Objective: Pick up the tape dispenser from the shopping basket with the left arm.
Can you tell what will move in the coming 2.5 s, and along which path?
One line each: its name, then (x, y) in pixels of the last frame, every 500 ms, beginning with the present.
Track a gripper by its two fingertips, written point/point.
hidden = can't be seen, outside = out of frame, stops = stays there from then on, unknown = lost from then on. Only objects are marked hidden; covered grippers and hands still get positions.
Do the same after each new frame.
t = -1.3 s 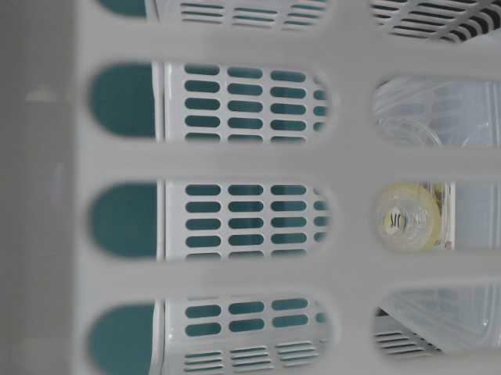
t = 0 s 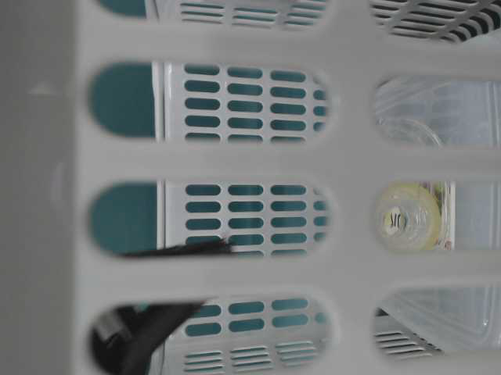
clear tape dispenser with yellowish tape: (409, 190) (409, 190) (329, 191) (250, 190) (204, 186) (157, 182)
black robot gripper: (225, 241)/(233, 250) (366, 209)/(374, 232) (332, 205)/(335, 226) (244, 204)/(246, 222) (202, 198)/(206, 214) (160, 192)/(165, 206)

